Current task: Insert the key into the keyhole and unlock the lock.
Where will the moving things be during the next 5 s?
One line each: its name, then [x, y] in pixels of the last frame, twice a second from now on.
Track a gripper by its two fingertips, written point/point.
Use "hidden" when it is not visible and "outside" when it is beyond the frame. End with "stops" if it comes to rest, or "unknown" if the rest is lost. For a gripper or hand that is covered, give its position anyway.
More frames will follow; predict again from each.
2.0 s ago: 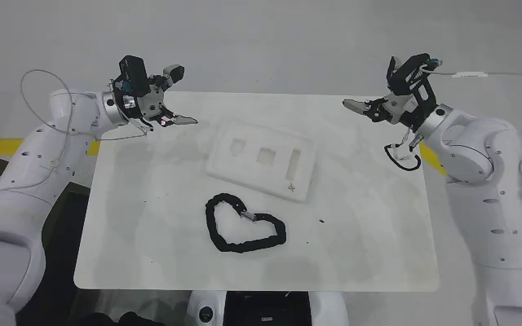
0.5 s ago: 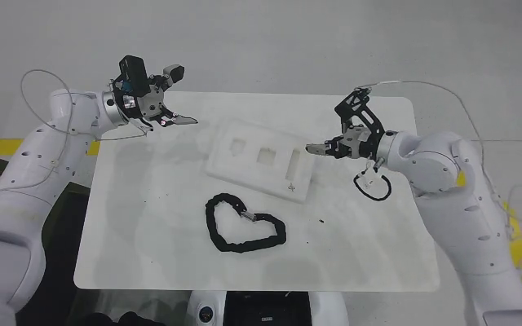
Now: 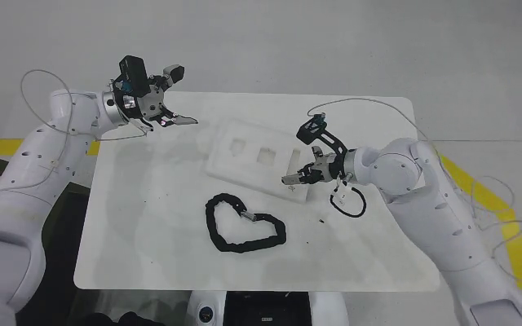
small metal key: [291, 187] hidden hidden hidden hidden hidden hidden hidden hidden hidden [315, 162]
white foam block with slots: [262, 160] [262, 160] [262, 160] [262, 160] [262, 160] [262, 160] [262, 160] [263, 156] [271, 153] [275, 153] [275, 153]
robot's right gripper: [281, 182]/[309, 156] [271, 202]/[297, 175] [271, 202]/[298, 175] [266, 208]/[298, 180] [271, 200]/[297, 180] [282, 194]/[295, 184] [288, 189]/[291, 186] [293, 183]/[294, 182] [308, 176]/[308, 175] [307, 172]/[308, 171] [314, 166]/[315, 166]

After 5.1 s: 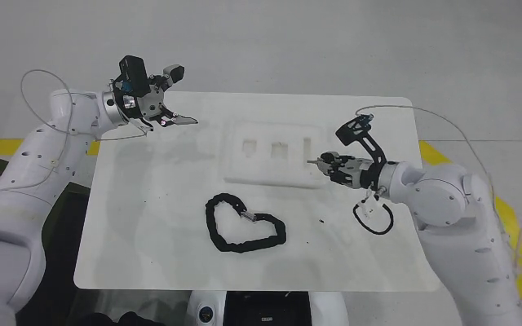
small metal key: [315, 162] [324, 158] [324, 158] [324, 158] [324, 158] [324, 158] [324, 158] [324, 158] [324, 158] [319, 162] [296, 176]
robot's left gripper: [182, 66]/[197, 123] [182, 66]/[197, 123] [223, 106]/[223, 163] [253, 159]/[234, 211] [253, 192]/[225, 238] [254, 192]/[225, 239] [256, 198]/[229, 242] [257, 197]/[236, 235] [254, 205]/[244, 224] [253, 211]/[252, 213] [256, 188]/[256, 190]
robot's right gripper: [316, 164]/[316, 164] [326, 160]/[326, 160] [326, 160]/[326, 160] [326, 160]/[326, 160] [326, 160]/[326, 160] [326, 160]/[326, 160] [326, 160]/[326, 160] [326, 160]/[326, 160] [326, 160]/[326, 160] [326, 160]/[326, 160] [299, 179]/[299, 178]

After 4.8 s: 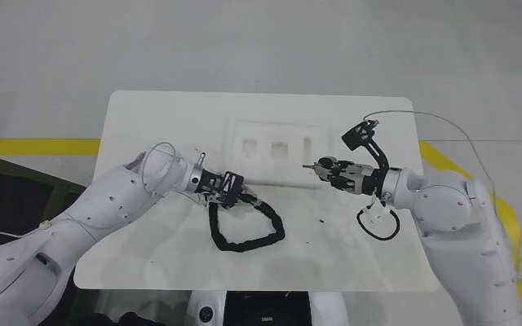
small metal key: [311, 167] [273, 189] [268, 182] [267, 181] [266, 180] [265, 179] [264, 180] [264, 181] [263, 178] [264, 179] [263, 196]
black sleeved chain lock: [245, 220] [245, 209] [245, 209] [245, 209] [245, 209] [245, 209] [245, 209] [245, 209] [245, 209] [245, 209] [245, 215]
robot's left gripper: [256, 199]/[255, 200] [258, 179]/[258, 180] [255, 178]/[255, 179] [255, 178]/[255, 179] [255, 178]/[255, 179] [255, 178]/[255, 179] [255, 178]/[255, 179] [255, 178]/[255, 179] [255, 178]/[255, 179] [255, 177]/[256, 179] [254, 193]/[254, 194]
robot's right gripper: [313, 169]/[314, 168] [276, 190]/[277, 190] [272, 182]/[272, 182] [270, 182]/[270, 182] [271, 179]/[271, 179] [268, 178]/[269, 178] [268, 181]/[268, 181] [267, 184]/[268, 184] [266, 182]/[267, 182] [268, 184]/[269, 184] [269, 201]/[270, 201]

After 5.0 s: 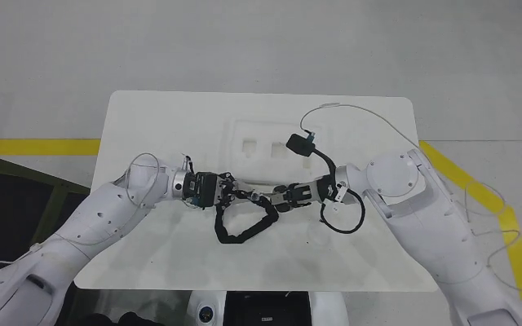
robot's right gripper: [269, 201]/[270, 201] [269, 202]/[269, 202] [265, 198]/[266, 198] [261, 195]/[262, 196] [261, 195]/[261, 195] [256, 196]/[257, 196] [253, 198]/[254, 198] [251, 194]/[252, 195] [248, 194]/[252, 195] [245, 195]/[263, 199] [255, 203]/[271, 206]

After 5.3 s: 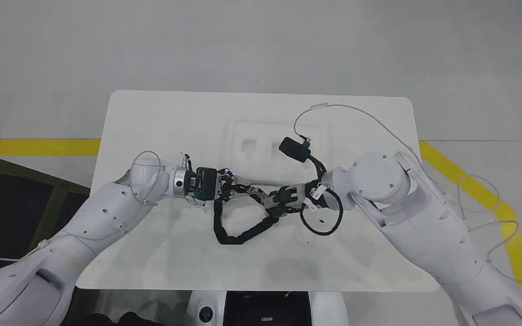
small metal key: [259, 192] [258, 192] [256, 192] [258, 191] [262, 187] [270, 184] [271, 188] [272, 192] [272, 194] stops
robot's left gripper: [252, 187]/[252, 188] [252, 187]/[252, 188] [252, 187]/[252, 188] [254, 187]/[254, 188] [255, 185]/[254, 187] [260, 185]/[259, 187] [259, 191]/[259, 193] [261, 195]/[261, 196] stops
robot's right gripper: [261, 205]/[265, 205] [259, 198]/[259, 198] [254, 197]/[254, 197] [252, 197]/[282, 196] [277, 215]/[297, 187] [277, 214]/[296, 180] [280, 221]/[290, 164] [270, 220]/[276, 171] [268, 198]/[269, 190] [265, 198]/[266, 191] [261, 200]/[264, 194]

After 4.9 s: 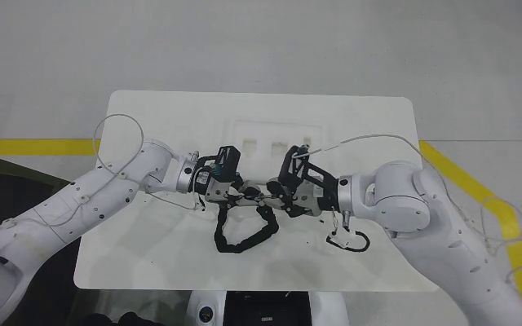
small metal key: [269, 196] [267, 195] [267, 193] [269, 192] [269, 188] [268, 183] [267, 181] [266, 178] [262, 175] [257, 171] [244, 166]
black sleeved chain lock: [245, 218] [245, 218] [245, 218] [244, 218] [244, 215] [244, 211] [243, 209] [243, 206] stops
robot's left gripper: [261, 197]/[260, 198] [260, 195]/[259, 197] [258, 195]/[258, 196] [258, 195]/[258, 196] [258, 193]/[258, 195] [254, 187]/[254, 189] [253, 185]/[252, 187] [254, 181]/[253, 183] [253, 179]/[253, 181] [248, 175]/[248, 177] [229, 167]/[229, 169]
robot's right gripper: [263, 200]/[265, 194] [259, 196]/[260, 195] [254, 201]/[266, 186] [260, 212]/[284, 176] [264, 190]/[265, 189] [269, 184]/[270, 183] [266, 188]/[278, 174] [267, 221]/[281, 171] [254, 199]/[263, 178] [268, 189]/[268, 188] [278, 198]/[278, 197]

